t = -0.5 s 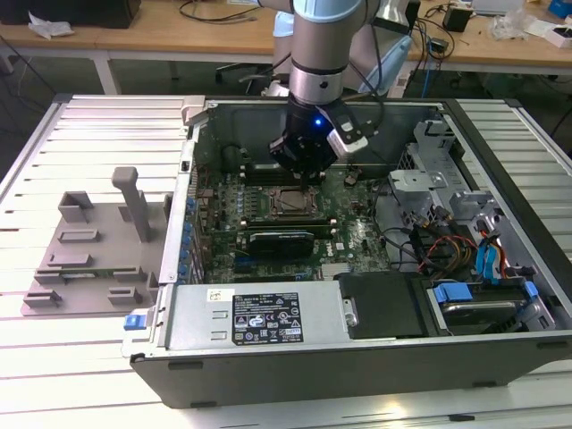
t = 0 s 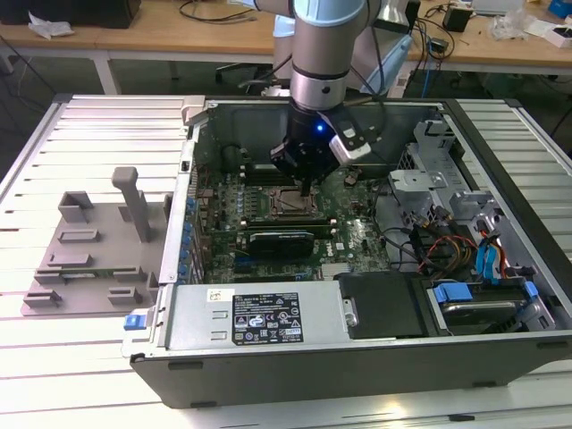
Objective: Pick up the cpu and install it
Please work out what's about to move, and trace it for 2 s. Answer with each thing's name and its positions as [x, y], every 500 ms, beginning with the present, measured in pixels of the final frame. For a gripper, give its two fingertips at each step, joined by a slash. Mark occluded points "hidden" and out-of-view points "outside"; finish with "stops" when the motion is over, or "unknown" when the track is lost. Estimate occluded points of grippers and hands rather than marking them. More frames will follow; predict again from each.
gripper: [303, 195]/[303, 195] [304, 190]/[304, 190] [307, 176]/[306, 176] stops

